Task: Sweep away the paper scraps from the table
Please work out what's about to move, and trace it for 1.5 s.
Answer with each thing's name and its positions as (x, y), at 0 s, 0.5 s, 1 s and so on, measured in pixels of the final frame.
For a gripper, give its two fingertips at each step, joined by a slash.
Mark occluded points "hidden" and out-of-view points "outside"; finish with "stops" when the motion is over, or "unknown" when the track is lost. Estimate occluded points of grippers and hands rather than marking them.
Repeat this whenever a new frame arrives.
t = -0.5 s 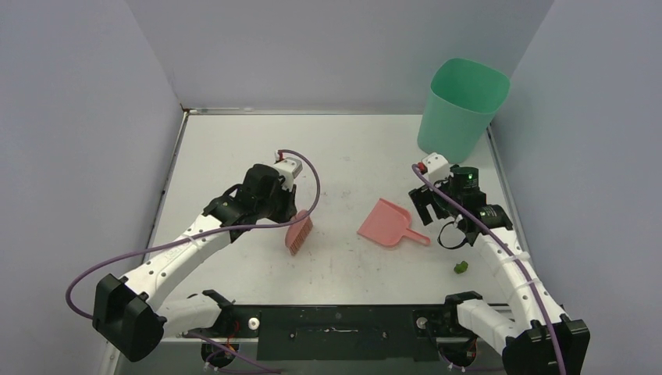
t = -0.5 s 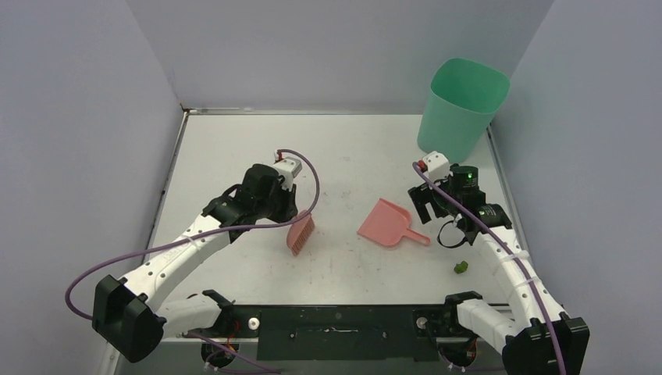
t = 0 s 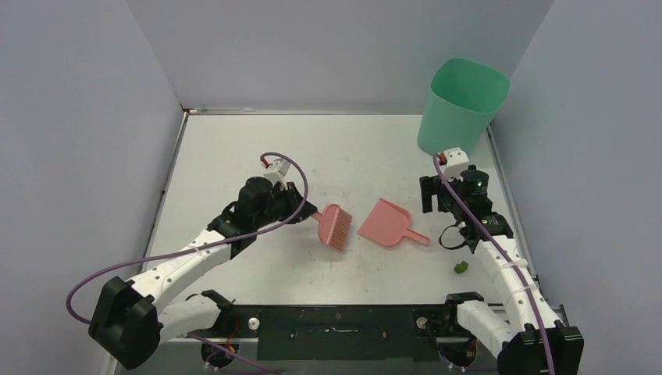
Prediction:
pink hand brush: (330, 225) (325, 240) stops
robot's left gripper: (314, 208)/(316, 208) (295, 227)/(306, 224) (268, 220)/(285, 221) (268, 208)/(285, 213)

